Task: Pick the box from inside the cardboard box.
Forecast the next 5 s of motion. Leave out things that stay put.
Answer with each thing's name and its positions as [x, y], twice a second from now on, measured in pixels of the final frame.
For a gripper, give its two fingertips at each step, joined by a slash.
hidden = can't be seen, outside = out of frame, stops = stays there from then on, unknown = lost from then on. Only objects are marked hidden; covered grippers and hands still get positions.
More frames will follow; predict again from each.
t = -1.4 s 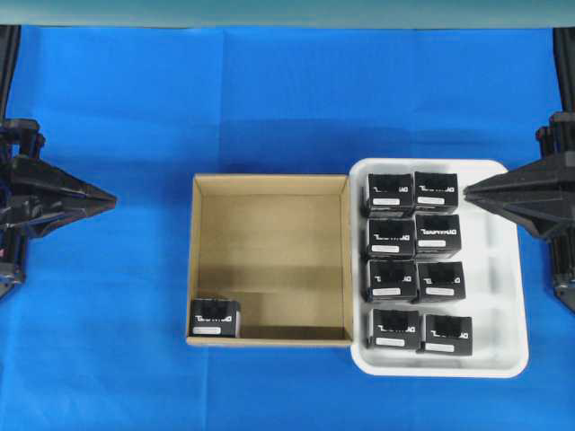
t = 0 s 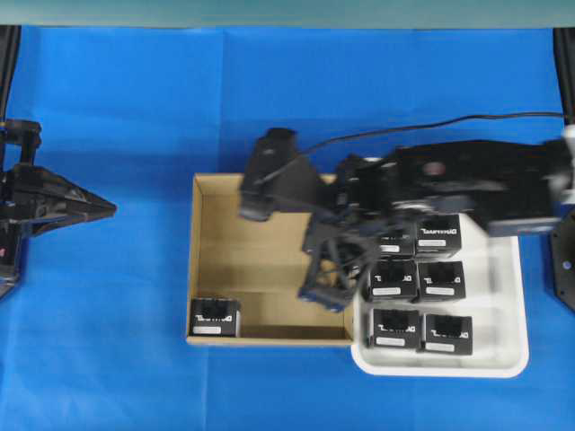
small black box with white label: [215, 318] [215, 318] [215, 318] [215, 318] [215, 318] [215, 318] [215, 309] [215, 298] [216, 291] [217, 293] [218, 288]
robot's left gripper: [98, 195]/[98, 196] [80, 196]/[80, 197] [68, 194]/[68, 195] [68, 194]/[68, 195] [69, 195]/[69, 195] [71, 195]/[71, 196] stops
robot's right gripper: [309, 257]/[309, 257] [257, 274]/[257, 273] [234, 299]/[235, 289] [213, 343]/[214, 282] [206, 342]/[212, 284] [204, 344]/[211, 287] [205, 326]/[212, 271] [207, 308]/[213, 254] [204, 303]/[210, 247] [205, 320]/[208, 263] [216, 316]/[215, 258]

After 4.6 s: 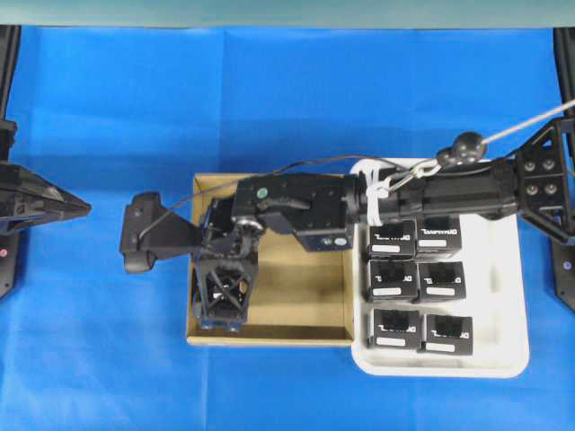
small black box with white label: [217, 295] [218, 286] [218, 294] [253, 250] [323, 220] [443, 212] [500, 227] [491, 236] [486, 238] stops
robot's right gripper: [206, 323]/[208, 265] [215, 312]/[215, 254] [211, 315]/[210, 279] [225, 280]/[225, 242] [334, 233]/[335, 192] [444, 228]/[446, 190] [506, 251]/[506, 214] [492, 257]/[489, 221] [482, 260]/[479, 226] [481, 267]/[477, 219] [477, 268]/[473, 212]

